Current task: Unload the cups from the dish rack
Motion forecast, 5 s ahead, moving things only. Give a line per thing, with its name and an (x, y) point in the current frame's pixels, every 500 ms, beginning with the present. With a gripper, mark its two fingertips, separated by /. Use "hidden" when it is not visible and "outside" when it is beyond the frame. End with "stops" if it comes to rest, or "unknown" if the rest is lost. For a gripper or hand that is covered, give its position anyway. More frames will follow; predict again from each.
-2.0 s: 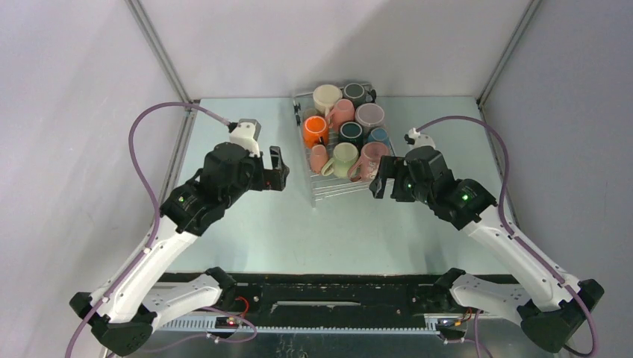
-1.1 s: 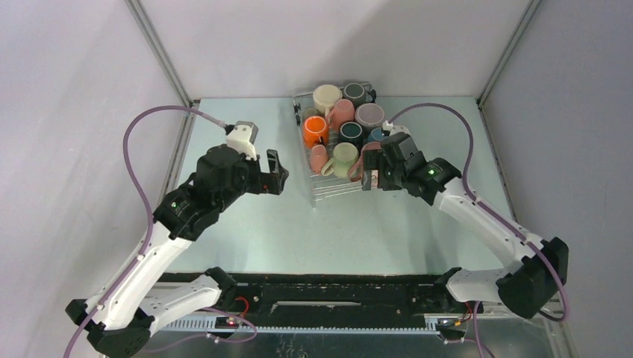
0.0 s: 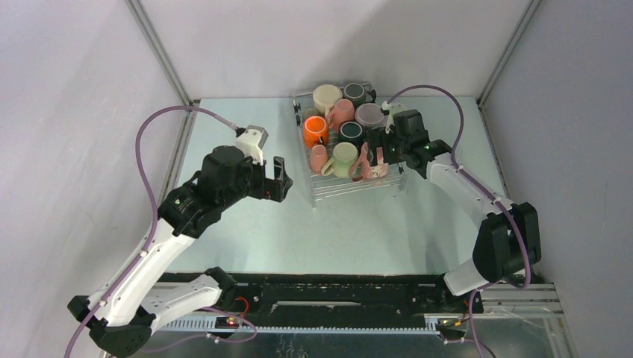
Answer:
robot's left gripper: (262, 173)/(291, 181) (264, 174)/(292, 182) (270, 177)/(298, 186) (275, 179)/(301, 189) (279, 180)/(305, 190) (295, 170)/(320, 179) (315, 145)/(339, 157) (333, 145)/(351, 160) (349, 150)/(362, 165) (361, 157)/(370, 169) (368, 165)/(371, 170)

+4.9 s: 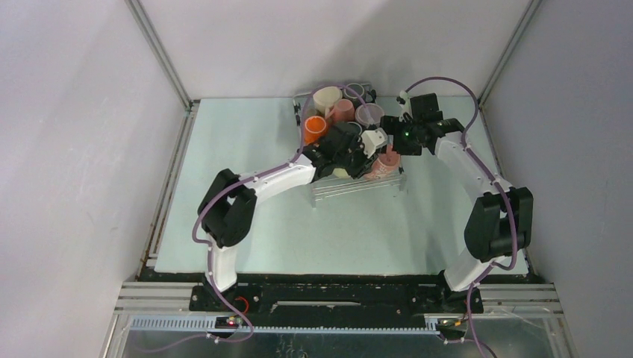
robot's right gripper: (375, 151)/(397, 153) (375, 149)/(397, 151) (383, 135)/(408, 140) (384, 143)/(409, 150) (374, 150)/(399, 155) (367, 156)/(392, 159) (371, 153)/(394, 157) (376, 151)/(399, 155) (380, 149)/(402, 154) stops

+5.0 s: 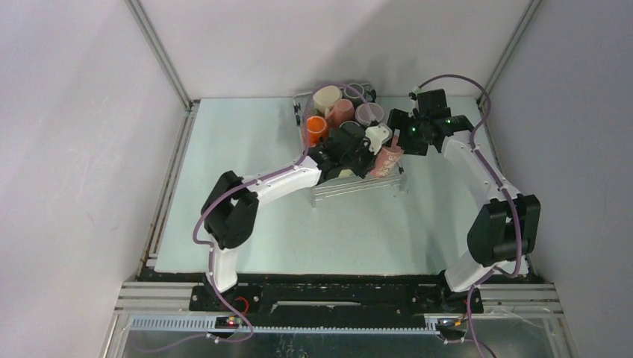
pink patterned mug: (385, 159) (380, 162) (374, 165) (356, 172) (337, 179) (277, 161) (263, 149) (282, 138) (292, 119) (295, 123) (297, 125)
robot's left gripper: (373, 165)/(374, 166) (369, 166)/(369, 167) (363, 172)/(364, 173) (355, 183)/(356, 184) (328, 191)/(329, 192) (264, 175)/(265, 175) (260, 167)/(261, 166) (284, 153)/(284, 153) (292, 135)/(292, 134) (297, 141)/(297, 140) (299, 143)/(297, 138)
robot's right gripper: (379, 146)/(401, 152) (375, 147)/(398, 152) (368, 148)/(393, 153) (371, 149)/(397, 154) (377, 149)/(403, 155) (376, 147)/(402, 153) (370, 151)/(395, 156) (332, 144)/(353, 148) (305, 134)/(320, 140) (299, 124)/(305, 128) (299, 121)/(299, 122)

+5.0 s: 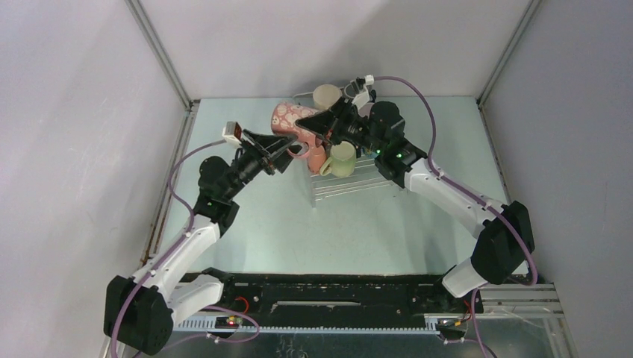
pink patterned mug: (297, 125) (323, 135) (411, 151) (460, 174) (469, 181) stops
robot's left gripper: (300, 146)/(297, 136) (297, 167)/(302, 154) (295, 178)/(312, 177) (299, 186)/(318, 191) (300, 188)/(319, 193) (301, 189)/(321, 195) (302, 190)/(321, 195) (298, 186)/(319, 191) stops
robot's right gripper: (299, 122)/(300, 123) (327, 130)/(328, 130) (406, 141)/(408, 142) (451, 165)/(453, 166) (459, 175)/(461, 176) (459, 177)/(464, 180) (454, 167)/(474, 179) (420, 137)/(449, 147) (376, 130)/(402, 125) (367, 136)/(390, 128) (365, 142)/(385, 135)

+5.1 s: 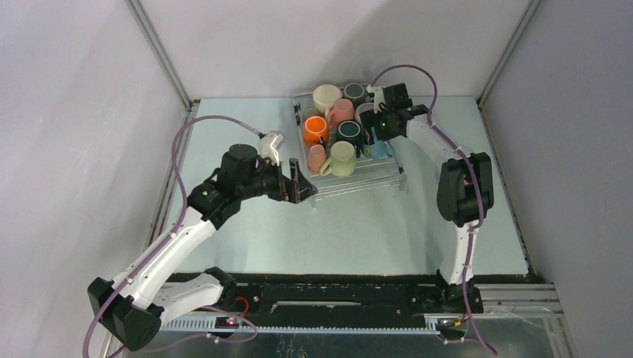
blue mug with yellow flower: (376, 143) (377, 144) (380, 143) (362, 132) (334, 134) (325, 134) (321, 133) (295, 149) (268, 165) (230, 187) (215, 196)
robot's left gripper: (295, 185)/(316, 190) (297, 182)/(318, 186) (303, 171)/(323, 173) (312, 159)/(328, 159) (315, 149)/(324, 145) (317, 139)/(320, 138) (320, 137)/(320, 137) (316, 142)/(316, 142) (276, 161)/(276, 161) (243, 182)/(243, 182) (227, 190)/(227, 190)
robot's right gripper: (365, 142)/(384, 135) (367, 142)/(386, 138) (376, 133)/(397, 133) (357, 122)/(376, 127) (329, 125)/(343, 134) (322, 123)/(331, 135) (321, 124)/(327, 137) (321, 131)/(330, 145) (335, 138)/(353, 148) (351, 143)/(374, 150) (348, 149)/(372, 154)

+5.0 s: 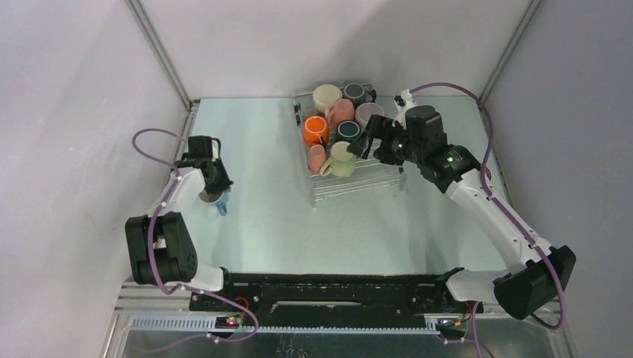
robot's left gripper: (227, 190)/(227, 190) (219, 191)/(232, 185) (210, 185)/(234, 173) (214, 170)/(238, 159) (253, 166)/(277, 163) (256, 166)/(280, 164) (258, 165)/(282, 164) (260, 166)/(283, 165) (264, 168)/(287, 167) (278, 162)/(298, 160) (293, 163)/(306, 154)
robot's right gripper: (348, 149)/(372, 153) (347, 155)/(371, 157) (346, 160)/(370, 162) (342, 161)/(367, 164) (331, 143)/(359, 146) (332, 144)/(359, 147) (330, 152)/(357, 155) (331, 154)/(356, 156) (337, 159)/(362, 162) (338, 153)/(362, 159) (334, 152)/(355, 160)

